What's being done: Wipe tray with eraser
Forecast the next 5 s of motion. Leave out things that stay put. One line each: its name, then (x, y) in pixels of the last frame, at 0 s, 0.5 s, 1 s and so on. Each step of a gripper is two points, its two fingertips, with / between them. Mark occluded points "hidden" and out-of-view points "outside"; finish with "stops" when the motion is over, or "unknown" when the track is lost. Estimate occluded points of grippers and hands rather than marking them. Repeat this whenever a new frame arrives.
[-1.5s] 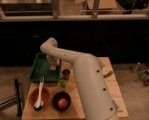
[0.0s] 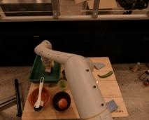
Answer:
small wooden eraser: (49, 69) (47, 70) (46, 72) (47, 73) (48, 71) (46, 71) (48, 72) (49, 72) (48, 70) (45, 72) (47, 74)
robot's right gripper: (48, 66)/(47, 66) (47, 66)/(46, 66) (44, 69)/(43, 69) (48, 71)/(46, 71) (49, 69)/(48, 69) (43, 69)/(42, 69) (43, 72)/(42, 72) (48, 71)/(47, 71) (48, 68)/(47, 68) (43, 69)/(42, 69) (44, 73)/(43, 73)

